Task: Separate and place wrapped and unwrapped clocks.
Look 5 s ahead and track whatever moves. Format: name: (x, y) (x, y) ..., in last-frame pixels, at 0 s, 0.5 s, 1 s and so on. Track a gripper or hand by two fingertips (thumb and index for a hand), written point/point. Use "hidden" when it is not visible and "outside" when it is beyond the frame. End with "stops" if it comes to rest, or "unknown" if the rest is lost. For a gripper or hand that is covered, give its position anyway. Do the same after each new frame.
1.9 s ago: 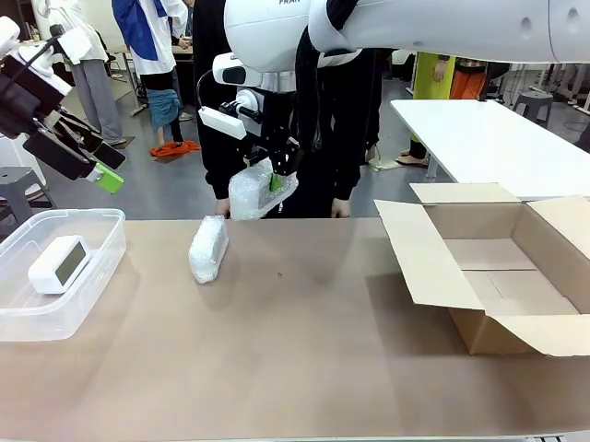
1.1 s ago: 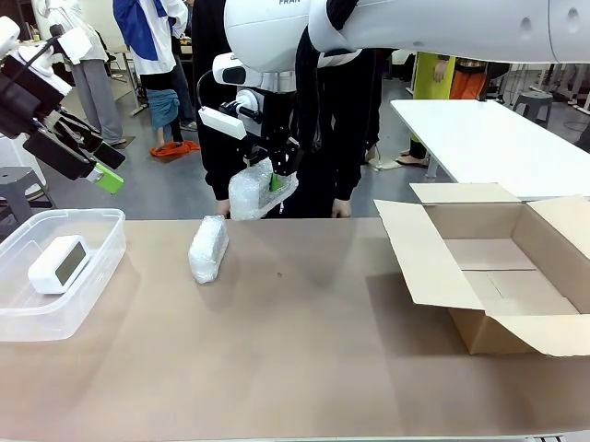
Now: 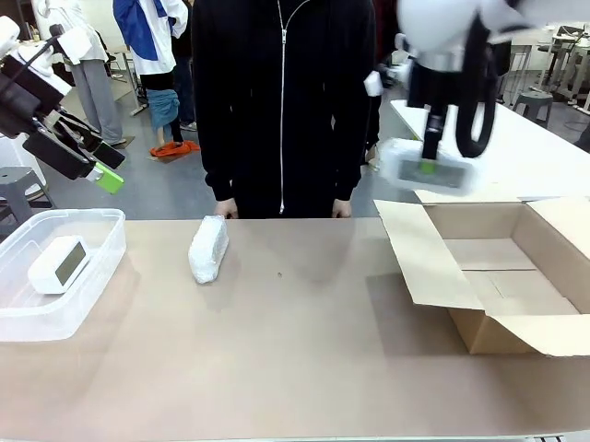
bubble-wrapped clock: (430, 168) (487, 204) (484, 242) (476, 255) stops
robot's right gripper: (432, 159)/(427, 173) (489, 199)/(481, 212) (483, 238)/(473, 249) (482, 231)/(465, 246) (480, 220)/(460, 236) (497, 176)/(476, 193) (509, 162)/(488, 179) (510, 163)/(488, 180) (510, 163)/(488, 180) (510, 163)/(488, 180) (480, 148)/(463, 168)

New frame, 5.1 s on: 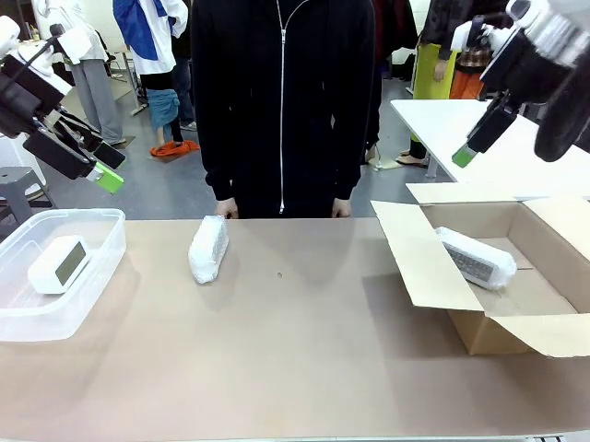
hand on the left: (236, 219)/(230, 227) (236, 219)/(231, 227) (237, 219)/(231, 227) (237, 219)/(231, 227) (233, 218)/(227, 226) (223, 217)/(218, 224) (227, 218)/(221, 225) (233, 219)/(227, 226) stops
hand on the right: (334, 218)/(339, 225) (334, 218)/(339, 225) (334, 218)/(339, 225) (310, 159)/(308, 171) (270, 120)/(262, 138) (239, 160)/(232, 180) (245, 160)/(239, 180) (252, 160)/(247, 180) stops
robot's right gripper: (470, 141)/(456, 163) (403, 153)/(401, 182) (394, 155)/(386, 179) (394, 156)/(386, 181) (394, 156)/(387, 181) (394, 156)/(387, 181) (394, 156)/(387, 181) (394, 156)/(387, 181) (394, 156)/(387, 181) (331, 176)/(307, 186) (266, 204)/(224, 199)

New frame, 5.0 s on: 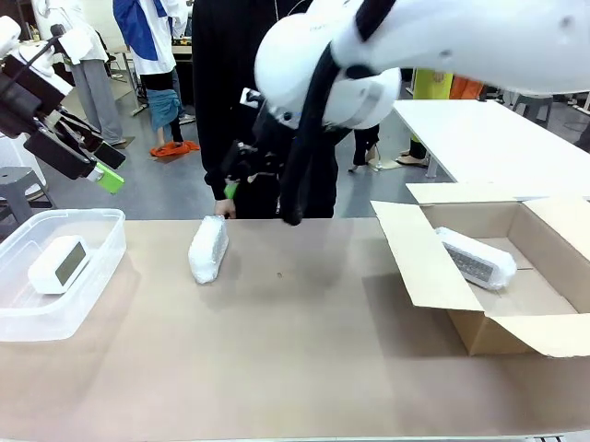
bubble-wrapped clock: (208, 249) (208, 249) (208, 249) (208, 249) (208, 249) (208, 249) (208, 249) (208, 249) (219, 226) (250, 181) (286, 187)
hand on the right: (254, 161)/(249, 180) (254, 161)/(249, 180) (254, 161)/(250, 181) (254, 162)/(250, 182) outside outside outside outside outside (335, 217)/(338, 222) (334, 218)/(339, 225)
robot's right gripper: (266, 204)/(224, 199) (233, 214)/(191, 207) (224, 220)/(182, 209) (218, 240)/(177, 231) (225, 243)/(185, 238) (221, 253)/(182, 249) (217, 255)/(187, 253) (212, 255)/(200, 254) (220, 232)/(198, 231) (263, 177)/(237, 173) (297, 187)/(268, 184)

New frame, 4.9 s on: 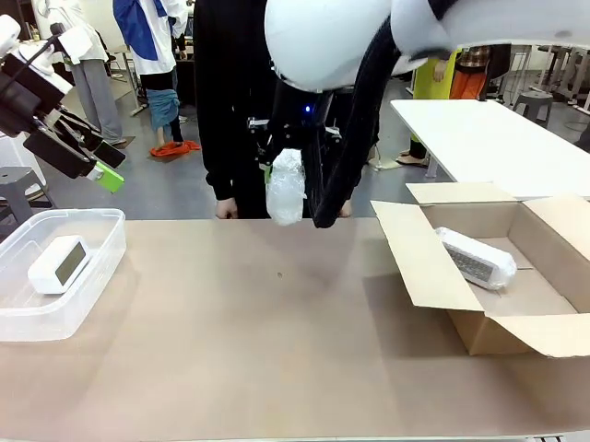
bubble-wrapped clock: (286, 187) (288, 187) (288, 187) (288, 186) (365, 207) (461, 233) (513, 267) (510, 285) (504, 283) stops
robot's right gripper: (297, 184)/(268, 181) (300, 185)/(270, 182) (299, 184)/(270, 182) (299, 185)/(269, 182) (419, 144)/(390, 143) (532, 213)/(503, 208) (530, 267)/(499, 259) (532, 278)/(494, 269) (544, 266)/(490, 252) (560, 200)/(504, 187) (584, 146)/(522, 139)

